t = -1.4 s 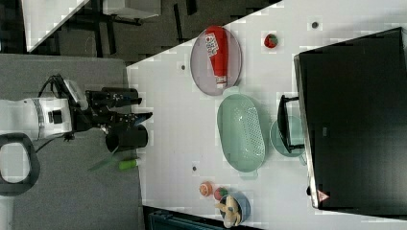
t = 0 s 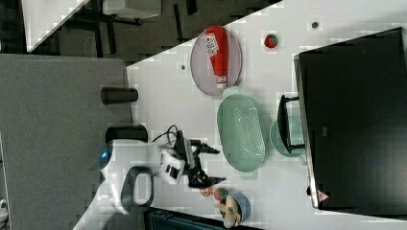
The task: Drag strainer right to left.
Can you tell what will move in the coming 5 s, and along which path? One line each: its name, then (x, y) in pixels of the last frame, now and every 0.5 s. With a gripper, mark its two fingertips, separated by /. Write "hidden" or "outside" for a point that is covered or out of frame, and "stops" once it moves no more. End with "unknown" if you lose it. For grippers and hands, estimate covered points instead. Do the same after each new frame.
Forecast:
green oval strainer: (241, 133) (241, 133) (242, 133) (239, 133) (229, 135) (219, 136) (206, 135) (193, 134) (181, 136) (173, 137) (171, 138)
black robot gripper: (221, 152)/(226, 179) (227, 125)/(233, 151) (234, 121)/(238, 147) (234, 124)/(237, 149) (225, 124)/(228, 148) (216, 124)/(219, 147) (203, 124)/(205, 146) (191, 124)/(192, 145) (183, 126)/(184, 147) (174, 128)/(176, 148) (164, 128)/(167, 148)

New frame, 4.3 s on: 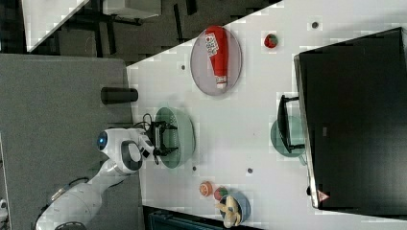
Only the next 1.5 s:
black robot gripper: (177, 128)/(179, 148) (168, 128)/(170, 148) (158, 129)/(162, 148) (149, 129)/(154, 147)

